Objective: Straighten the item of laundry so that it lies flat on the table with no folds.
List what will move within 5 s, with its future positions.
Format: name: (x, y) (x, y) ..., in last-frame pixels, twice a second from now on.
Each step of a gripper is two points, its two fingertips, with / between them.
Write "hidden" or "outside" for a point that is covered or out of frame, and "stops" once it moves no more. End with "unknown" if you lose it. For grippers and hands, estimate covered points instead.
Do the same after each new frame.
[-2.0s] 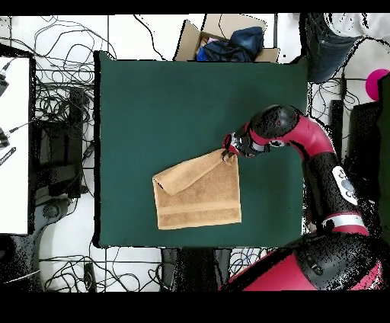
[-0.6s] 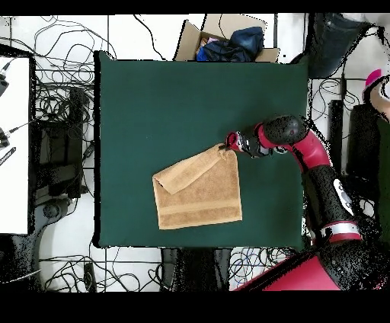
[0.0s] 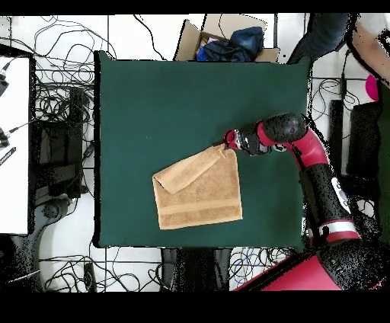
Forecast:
gripper: (213, 144)/(220, 146) (213, 144)/(220, 146) (221, 140)/(228, 141) (234, 135)/(242, 135) (236, 143)/(246, 142) (231, 159)/(241, 158) (218, 166)/(227, 166) (209, 173)/(218, 174) (202, 179)/(211, 179) (195, 179)/(202, 180) (190, 186)/(196, 188)

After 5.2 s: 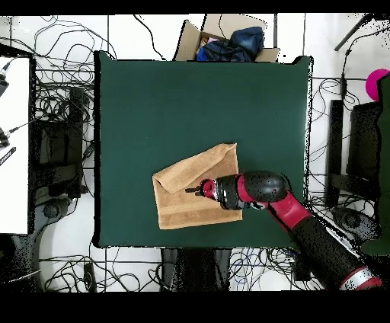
gripper: (186, 191)/(192, 193) (181, 192)/(186, 194) (178, 184)/(184, 186) (178, 180)/(185, 182) (178, 183)/(186, 184) (181, 181)/(189, 182) (183, 182)/(190, 183) (181, 183)/(189, 184) (181, 185)/(188, 187) (181, 187)/(187, 189) (179, 186)/(185, 187)

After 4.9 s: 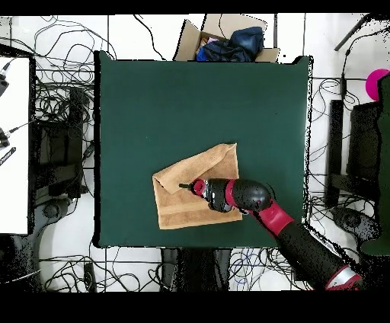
gripper: (180, 185)/(186, 187) (178, 186)/(184, 187) (181, 181)/(188, 182) (185, 175)/(193, 176) (182, 174)/(190, 175) (178, 173)/(186, 174) (176, 175)/(185, 176) (174, 176)/(183, 177) (174, 176)/(183, 177) (173, 181)/(182, 182) (174, 187)/(183, 188)

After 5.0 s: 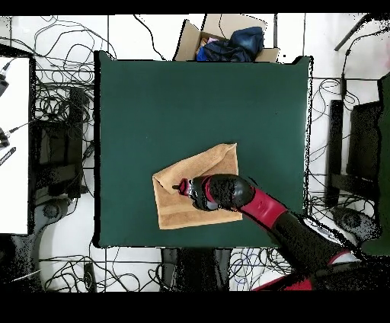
gripper: (174, 187)/(183, 188) (176, 185)/(184, 187) (174, 178)/(180, 181) (166, 176)/(173, 178) (160, 178)/(168, 180) (163, 178)/(171, 180) (170, 178)/(178, 179) (173, 181)/(182, 182) (176, 187)/(184, 189) (177, 186)/(185, 188) (178, 182)/(185, 184)

